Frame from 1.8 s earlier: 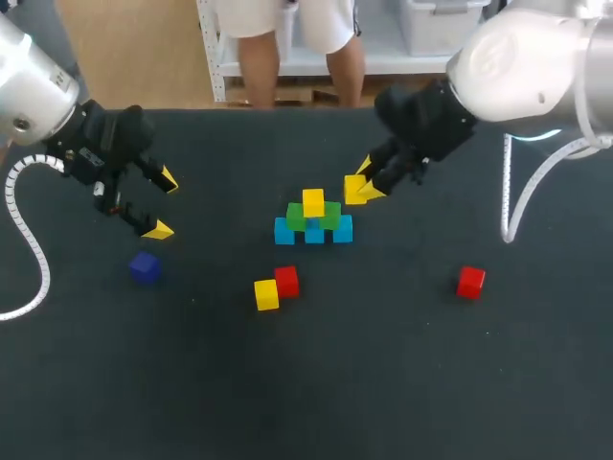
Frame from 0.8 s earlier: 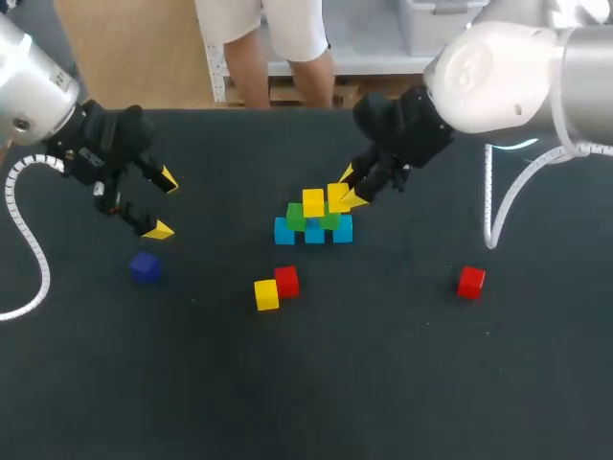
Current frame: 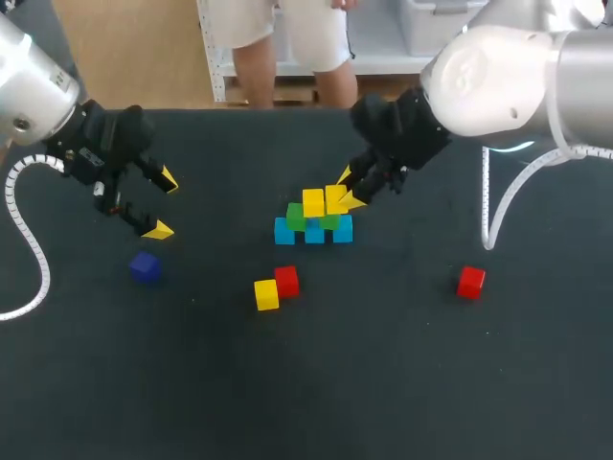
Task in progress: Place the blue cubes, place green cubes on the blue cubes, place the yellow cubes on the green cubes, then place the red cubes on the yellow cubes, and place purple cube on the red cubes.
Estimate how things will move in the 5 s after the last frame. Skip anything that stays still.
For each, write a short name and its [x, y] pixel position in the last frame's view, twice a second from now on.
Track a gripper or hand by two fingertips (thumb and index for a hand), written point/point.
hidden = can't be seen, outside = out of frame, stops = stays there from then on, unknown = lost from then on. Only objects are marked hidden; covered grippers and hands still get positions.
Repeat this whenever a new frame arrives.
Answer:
human hand: [334, 7]/[344, 10] [319, 11]/[329, 14] [343, 8]/[349, 22] outside outside outside outside outside outside outside outside
robot's right gripper: [344, 203]/[343, 189] [345, 204]/[343, 190] [343, 205]/[341, 191] [342, 206]/[341, 192] [342, 208]/[340, 189] [345, 215]/[341, 176] [372, 208]/[370, 183] [364, 202]/[364, 202] [354, 204]/[354, 204] stops

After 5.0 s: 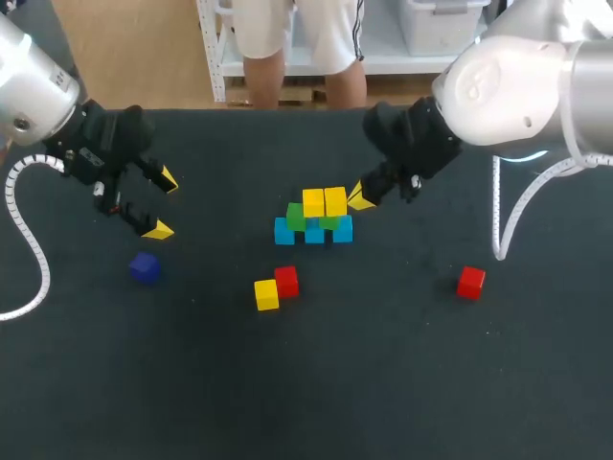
robot's left gripper: [172, 189]/[167, 232] [172, 189]/[167, 232] [172, 189]/[167, 232] [172, 189]/[167, 232] [175, 190]/[170, 233] [200, 212]/[198, 259] [218, 243]/[219, 296] [242, 261]/[244, 313] [258, 263]/[260, 313] [262, 265]/[265, 314] [265, 281]/[267, 303]
robot's right gripper: [353, 205]/[353, 204] [365, 205]/[365, 204] [412, 212]/[410, 190] [456, 229]/[456, 184] [475, 235]/[474, 188] stops

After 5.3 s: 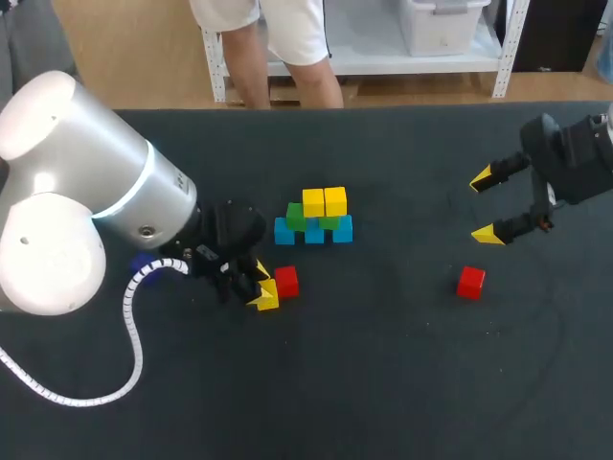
yellow cube: [266, 294] [249, 259] [240, 221] [251, 202] [267, 193] [276, 194] [284, 198] [287, 199] stops
robot's left gripper: [264, 281]/[266, 297] [244, 248]/[243, 264] [237, 202]/[236, 218] [250, 184]/[249, 198] [267, 178]/[266, 192] [277, 179]/[276, 193] [284, 184]/[283, 197] [289, 185]/[288, 199] stops

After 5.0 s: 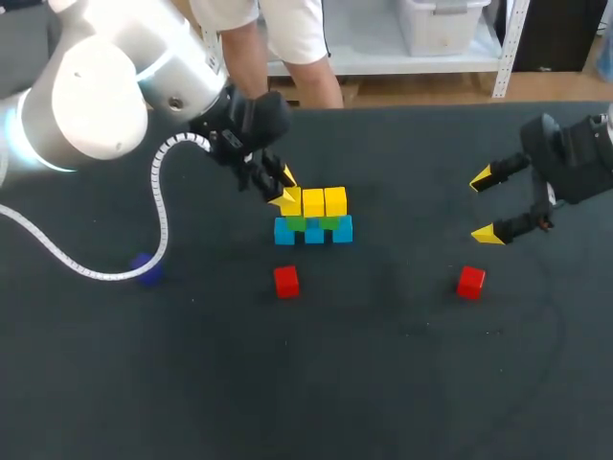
red cube: [286, 282] [286, 282] [286, 282] [286, 282] [286, 282] [286, 282] [286, 282] [286, 282] [287, 282] [287, 280] [282, 269]
robot's left gripper: [290, 188]/[289, 201] [291, 185]/[289, 206] [285, 170]/[283, 210] [246, 164]/[242, 206] [228, 192]/[224, 238] [242, 225]/[244, 275] [262, 242]/[264, 295] [277, 253]/[279, 299] [282, 260]/[284, 295] [288, 268]/[289, 291] [289, 273]/[290, 289]

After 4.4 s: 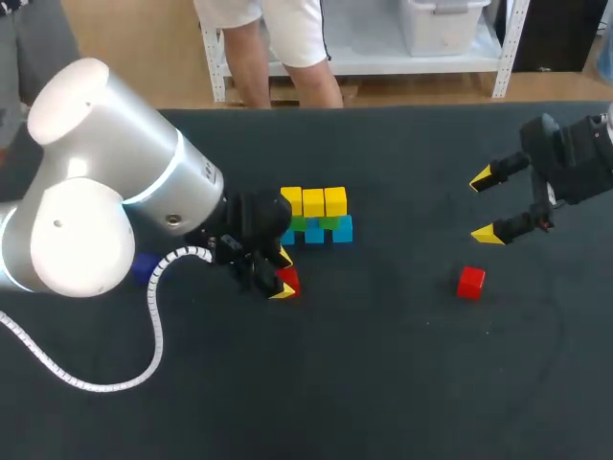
red cube: [287, 282] [283, 271] [279, 261] [273, 196] [291, 177] [299, 181] [301, 184] stops
robot's left gripper: [287, 266]/[288, 291] [290, 274]/[291, 290] [281, 249]/[281, 265] [276, 184]/[275, 201] [293, 164]/[292, 181] [302, 168]/[301, 184] [304, 171]/[303, 187] stops

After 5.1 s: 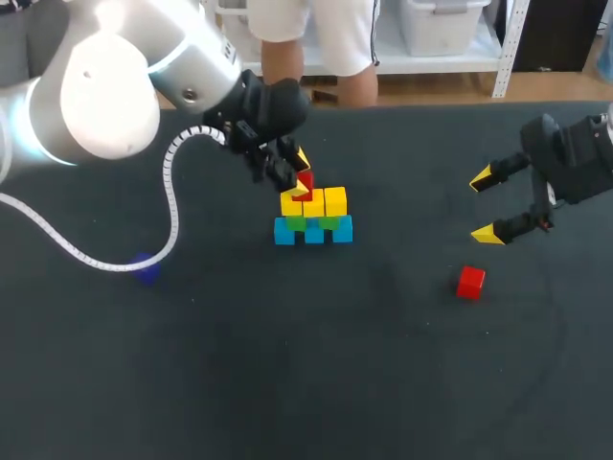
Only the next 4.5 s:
red cube: [470, 283] [470, 283] [470, 283] [470, 283] [470, 283] [470, 283] [470, 283] [470, 283] [467, 278] [462, 272]
robot's left gripper: [304, 169]/[302, 190] [297, 144]/[294, 190] [253, 140]/[250, 189] [204, 137]/[201, 188] [192, 135]/[187, 188] stops
robot's right gripper: [476, 235]/[475, 188] [476, 235]/[475, 188] [476, 235]/[475, 188] [476, 235]/[475, 188] [473, 239]/[473, 191] [472, 277]/[483, 229] [481, 305]/[494, 257] [477, 304]/[488, 258] [475, 298]/[481, 269] [472, 289]/[475, 273]

